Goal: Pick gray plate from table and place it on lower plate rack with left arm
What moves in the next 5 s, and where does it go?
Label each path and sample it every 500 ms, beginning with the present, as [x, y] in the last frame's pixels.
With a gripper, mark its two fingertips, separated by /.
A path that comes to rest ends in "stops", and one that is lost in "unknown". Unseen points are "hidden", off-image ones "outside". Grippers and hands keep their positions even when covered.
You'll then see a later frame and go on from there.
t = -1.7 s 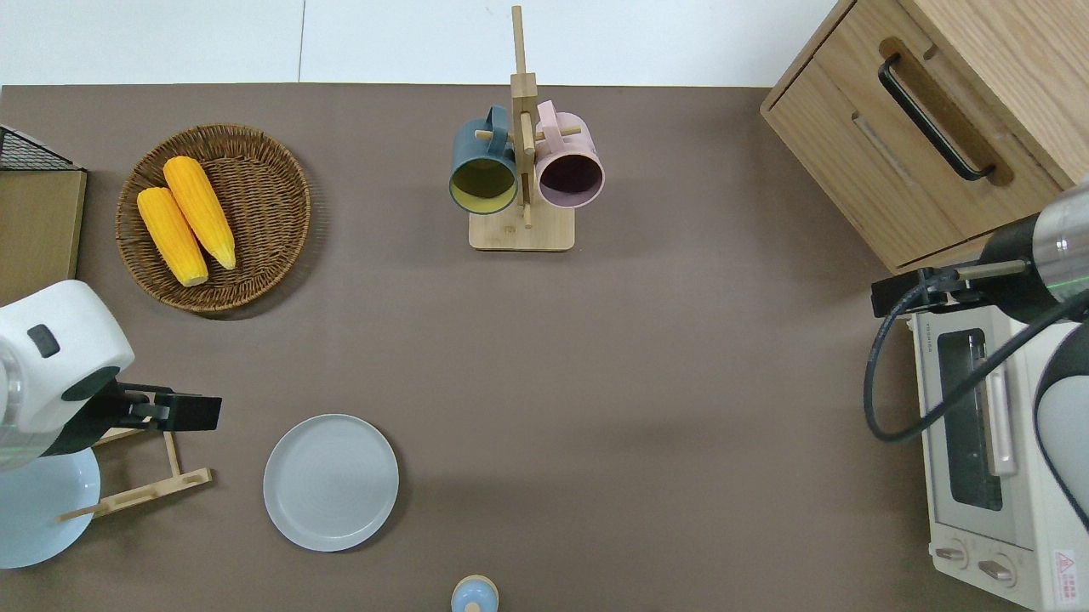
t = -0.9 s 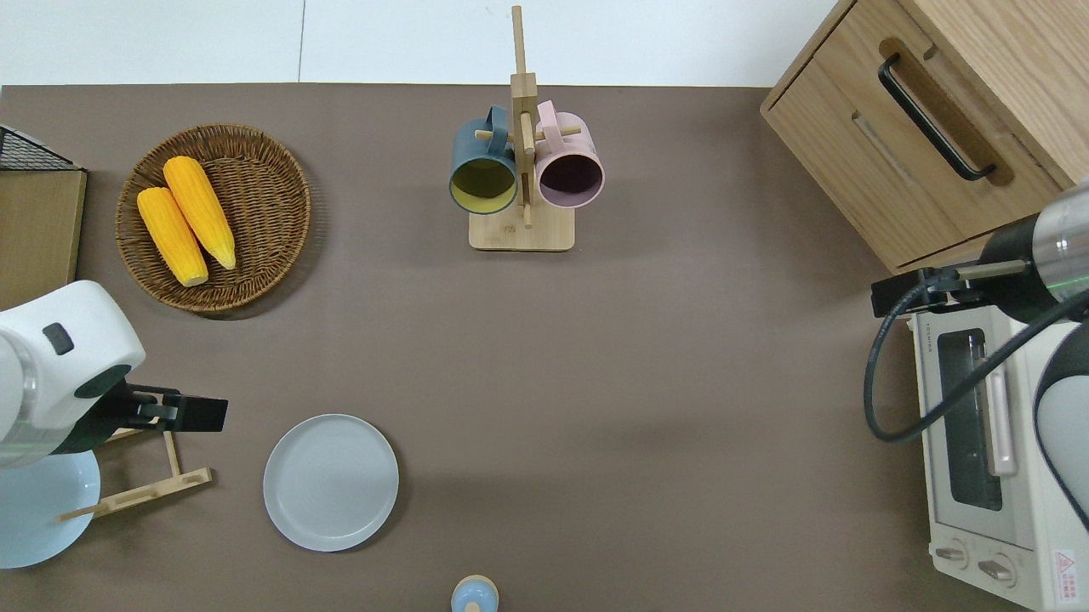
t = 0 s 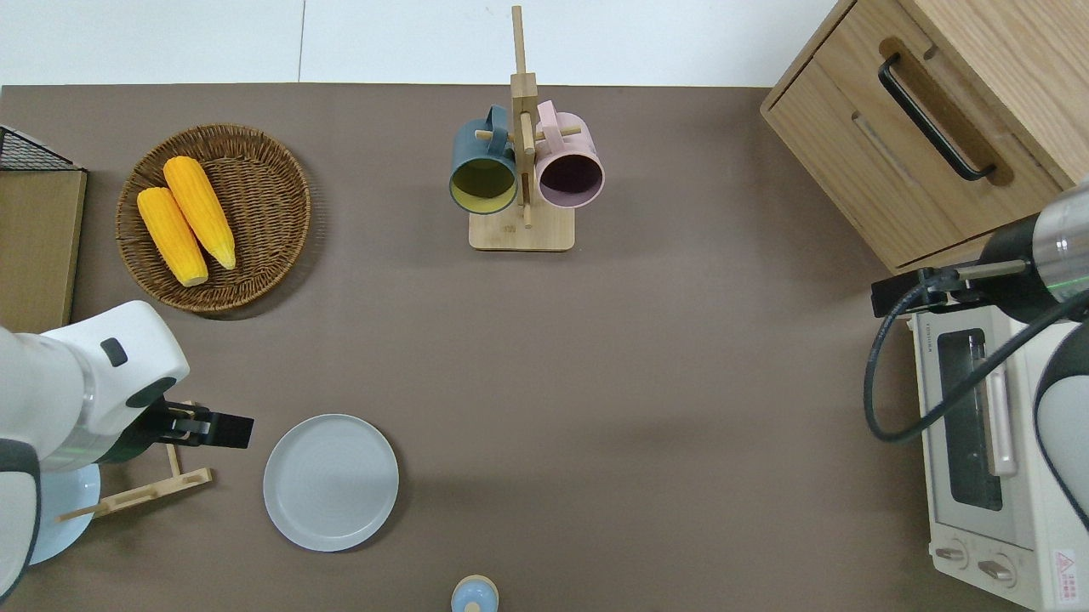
robot's left gripper: [243, 434]/[158, 423] [274, 446]/[197, 436] [293, 460]/[223, 449] [303, 471]/[235, 455] [312, 467]/[248, 448] [324, 459]/[264, 439] [331, 456]/[272, 436] [329, 456]/[278, 438] [309, 448]/[297, 444] [304, 448]/[301, 447] [299, 449]/[296, 448]

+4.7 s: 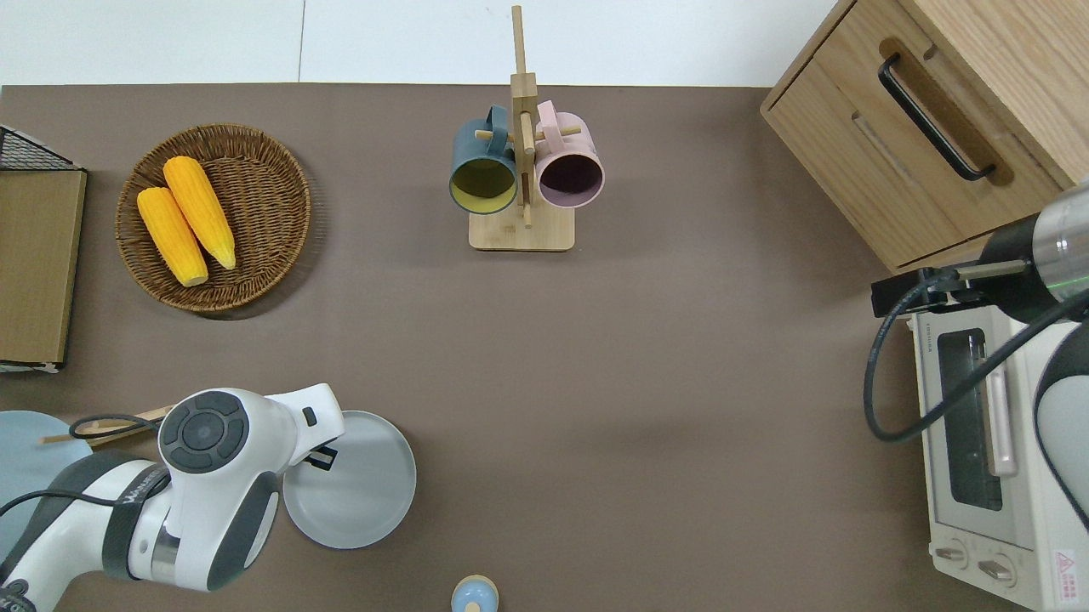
gray plate: [349, 479] [329, 486] [309, 493] [288, 500] [247, 503] [200, 503] [151, 503] [111, 502] [105, 493] [98, 485] [100, 476]
robot's left gripper: [304, 448]/[301, 447] [291, 451]/[288, 450] [255, 465]/[254, 465] [217, 483]/[216, 483] [171, 489]/[170, 489] [95, 495]/[94, 495] [39, 514]/[38, 514] [4, 518]/[3, 518] outside [0, 502]/outside [11, 491]/[11, 491]

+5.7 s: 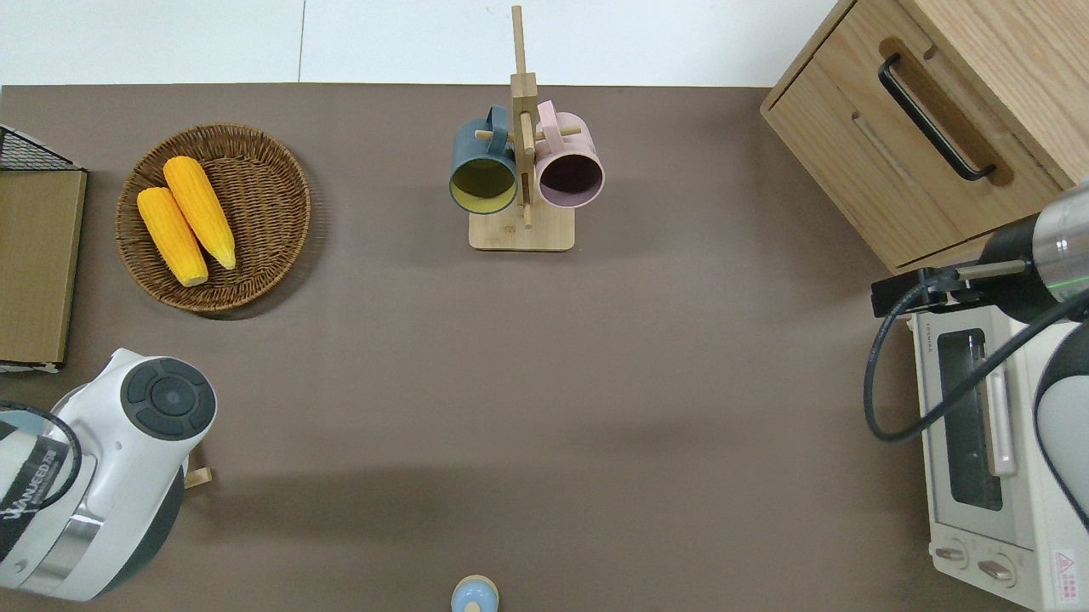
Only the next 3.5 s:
robot's left gripper: [39, 480]/[38, 480] [58, 473]/[21, 485] [89, 461]/outside [134, 438]/[41, 468] [223, 398]/[136, 427] [300, 362]/[215, 384] [319, 338]/[235, 353] [310, 333]/[224, 339]

